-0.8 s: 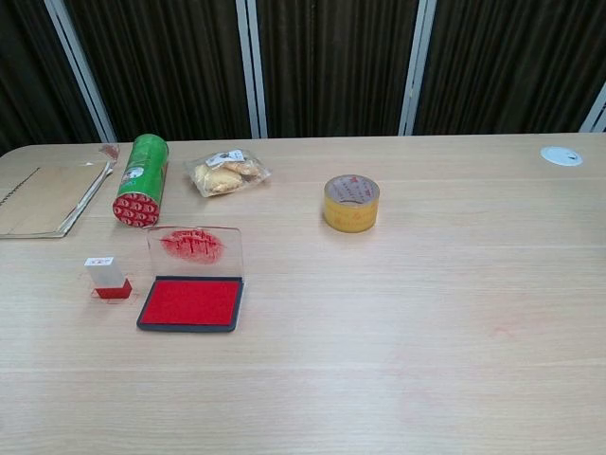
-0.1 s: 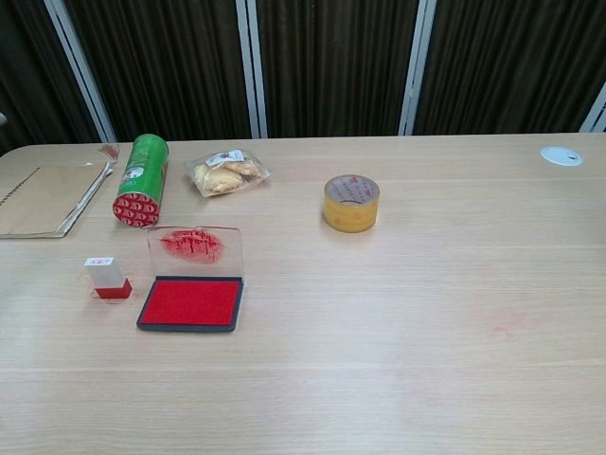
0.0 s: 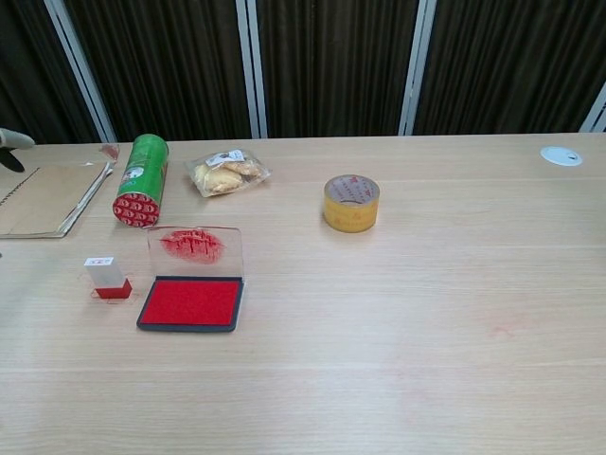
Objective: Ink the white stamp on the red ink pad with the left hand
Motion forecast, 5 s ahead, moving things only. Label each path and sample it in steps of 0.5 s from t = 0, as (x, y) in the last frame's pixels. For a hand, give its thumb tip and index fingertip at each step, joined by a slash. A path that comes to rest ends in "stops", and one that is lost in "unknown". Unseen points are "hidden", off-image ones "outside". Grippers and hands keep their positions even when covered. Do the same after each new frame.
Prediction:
white stamp with red base: (109, 278) (109, 278) (109, 278) (109, 278) (109, 277) (112, 273) (132, 269) (156, 279) (169, 284) (175, 286) (178, 287)
left robot hand: (1, 255)/(34, 144) (62, 277)/(74, 231) (81, 269)/(90, 243) (93, 270)/(99, 248) (103, 270)/(107, 253) (106, 269)/(108, 257) (124, 263)/(125, 250) (152, 272)/(151, 259) (166, 277)/(164, 264) (171, 281)/(170, 267) (176, 282)/(174, 269)

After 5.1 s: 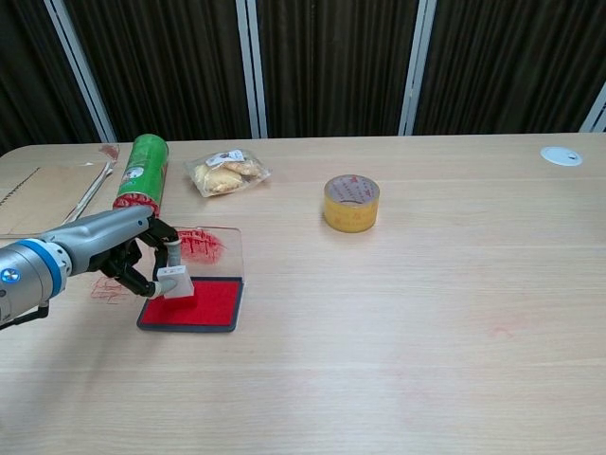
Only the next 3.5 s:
white stamp with red base: (178, 287) (171, 264) (96, 264) (85, 285) (86, 294) (80, 297) (78, 301) (77, 303)
left robot hand: (176, 282)/(174, 269) (166, 259)/(165, 246) (90, 258)/(88, 246) (78, 278)/(77, 266) (77, 286)/(78, 274) (72, 285)/(78, 272) (66, 279)/(77, 265) (62, 275)/(77, 261)

